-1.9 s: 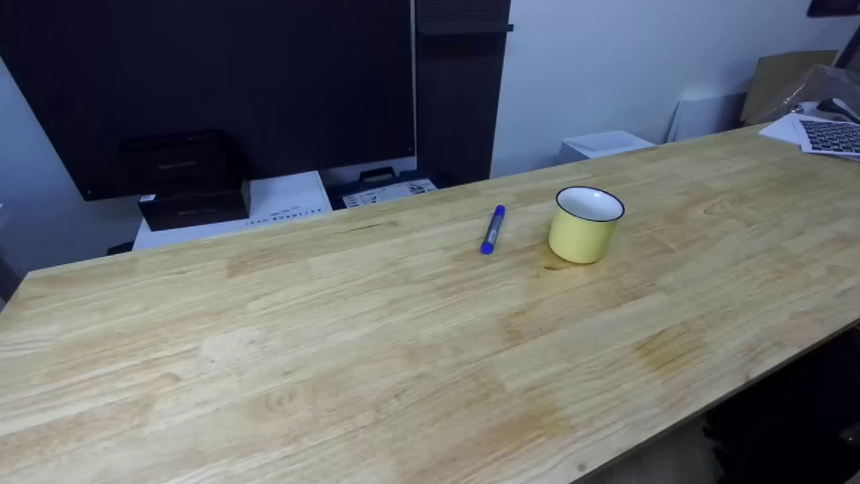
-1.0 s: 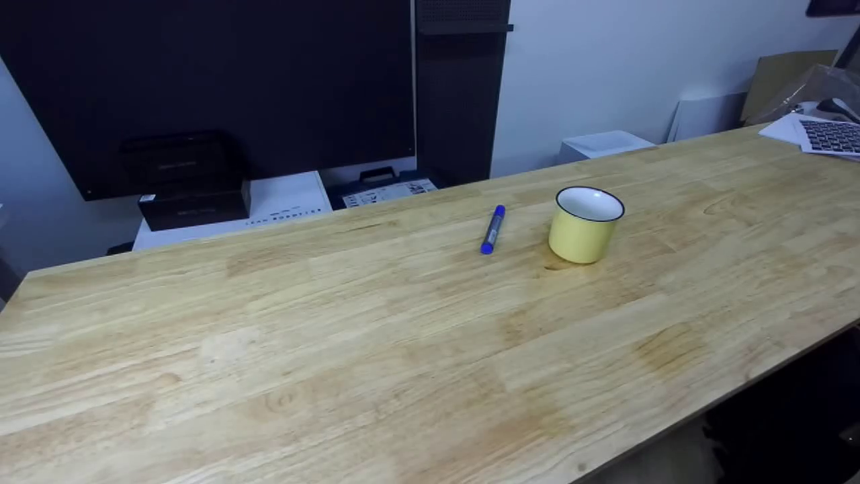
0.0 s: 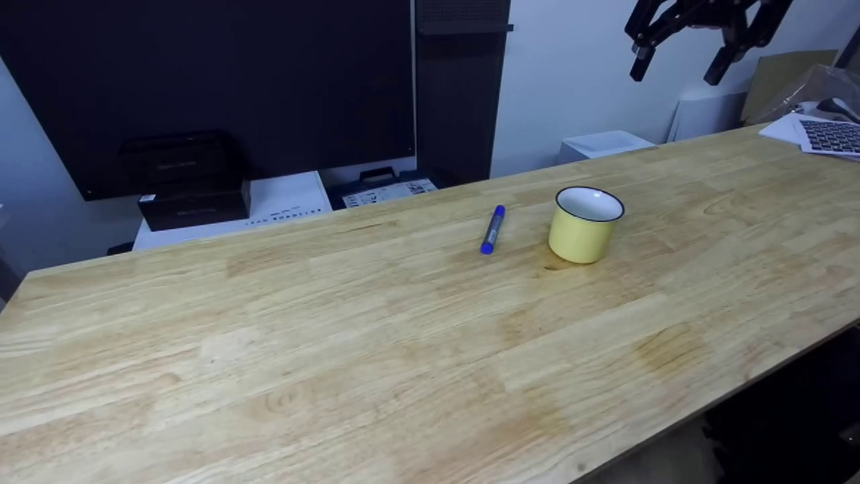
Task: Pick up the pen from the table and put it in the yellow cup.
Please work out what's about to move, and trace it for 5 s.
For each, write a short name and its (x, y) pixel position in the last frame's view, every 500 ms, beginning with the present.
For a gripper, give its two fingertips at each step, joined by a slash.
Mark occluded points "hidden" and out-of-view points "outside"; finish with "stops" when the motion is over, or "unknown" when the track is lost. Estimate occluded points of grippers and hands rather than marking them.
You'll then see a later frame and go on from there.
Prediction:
blue marker pen: (493, 230) (493, 230) (493, 230) (493, 230) (493, 230) (493, 230) (493, 230) (493, 230) (494, 230) (495, 230) (476, 219)
gripper: (707, 80)/(639, 77) (699, 86)/(631, 83) (581, 144)/(521, 136) (584, 143)/(525, 136) (547, 176)/(489, 166) (526, 193)/(468, 184) (527, 215)/(470, 207) (529, 233)/(473, 225) (523, 239)/(476, 233) (507, 241)/(488, 238) (481, 232)/(469, 231)

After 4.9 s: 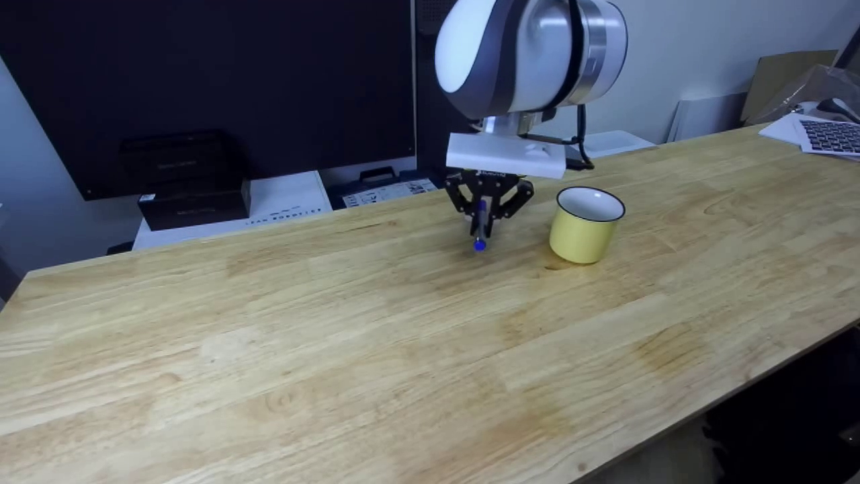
blue marker pen: (481, 225) (439, 180) (482, 149) (530, 119) (576, 129) (574, 140) (585, 169) (582, 177) (576, 176) (578, 171) (601, 184)
gripper: (486, 235)/(474, 233) (445, 195)/(431, 192) (471, 129)/(454, 124) (540, 131)/(522, 126) (584, 141)/(568, 137) (583, 152)/(569, 148) (594, 181)/(580, 177) (594, 186)/(580, 183) (584, 193)/(570, 188) (584, 177)/(570, 168) (607, 196)/(593, 186)

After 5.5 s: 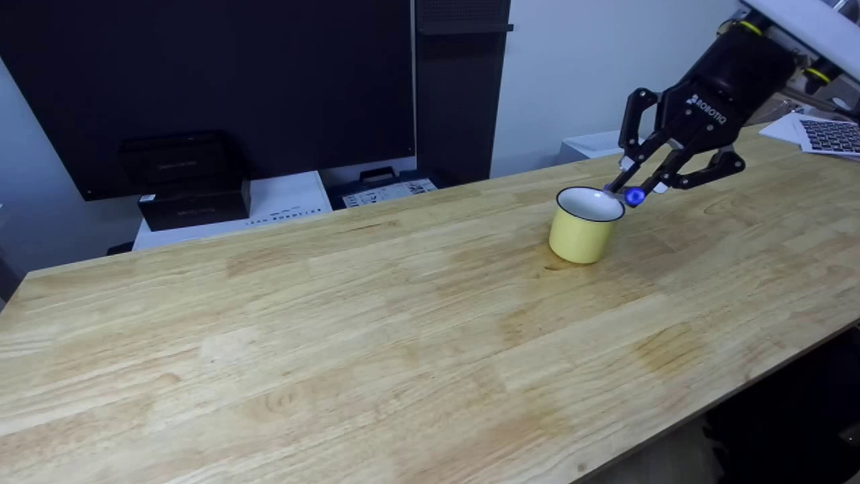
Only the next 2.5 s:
blue marker pen: (623, 196) (623, 194) (607, 194) (591, 208) (579, 219) (579, 219)
gripper: (630, 206)/(615, 195) (633, 205)/(620, 194) (614, 203)/(601, 193) (602, 209)/(585, 194) (611, 205)/(570, 169) (611, 196)/(557, 165)

